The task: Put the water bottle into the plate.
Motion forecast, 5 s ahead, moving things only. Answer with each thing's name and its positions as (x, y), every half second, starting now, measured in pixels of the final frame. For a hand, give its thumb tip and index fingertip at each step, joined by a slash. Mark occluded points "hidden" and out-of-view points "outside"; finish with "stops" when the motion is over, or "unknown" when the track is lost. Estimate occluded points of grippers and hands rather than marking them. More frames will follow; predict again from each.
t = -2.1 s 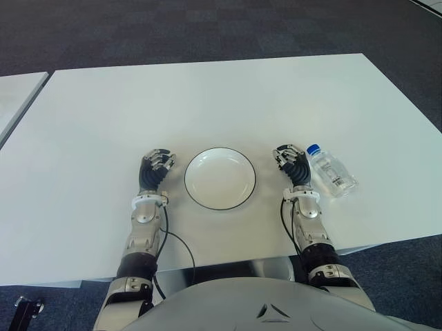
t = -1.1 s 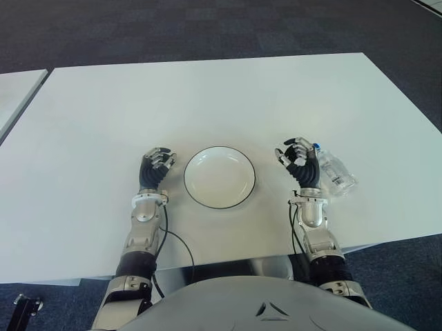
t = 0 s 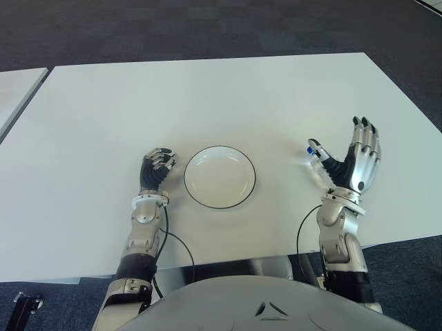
clear water bottle with blue cap: (332, 172) (329, 171) (330, 163) (330, 151) (320, 145) (313, 141) (312, 141) (312, 142) (309, 142) (307, 142) (304, 143)
right robot hand: (309, 140)/(355, 118) (322, 149)/(371, 134) (317, 150)/(358, 140) (309, 146)/(342, 139) (300, 145)/(331, 135) (295, 148)/(324, 130) (294, 149)/(323, 129) (295, 151)/(322, 134) (295, 152)/(320, 137) (293, 152)/(319, 138) (289, 153)/(316, 141)

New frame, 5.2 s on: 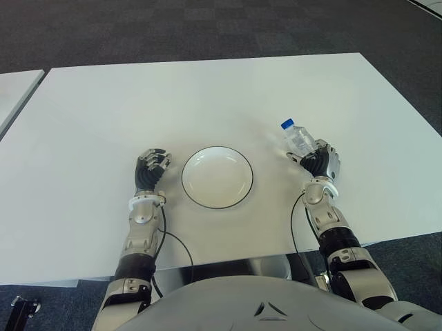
clear water bottle with blue cap: (303, 143) (295, 126) (265, 118) (235, 137) (212, 159) (209, 175) (207, 191) (207, 191) (208, 189) (208, 187) (209, 183)
right robot hand: (287, 154)/(315, 142) (279, 142)/(309, 123) (253, 138)/(277, 109) (231, 157)/(243, 122) (216, 178)/(216, 141) (218, 193)/(213, 156) (220, 208)/(210, 172) (224, 210)/(207, 173) (222, 210)/(202, 168) (215, 209)/(202, 166) (211, 199)/(205, 154)

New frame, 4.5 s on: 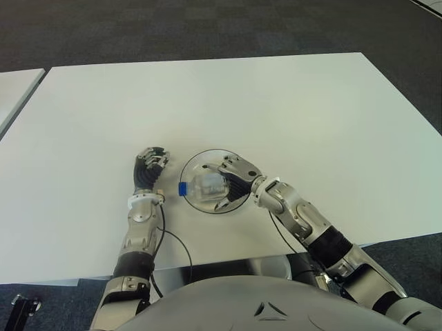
clear water bottle with blue cap: (208, 187) (209, 183) (211, 177) stops
right robot hand: (215, 209)/(202, 166) (211, 199)/(205, 154) (207, 189)/(209, 142) (206, 182)/(212, 135) (207, 181)/(214, 133) (223, 162)/(245, 116) (251, 149)/(284, 113) (259, 148)/(281, 122) (267, 148)/(278, 132) (272, 147)/(275, 137) (271, 144)/(273, 136)

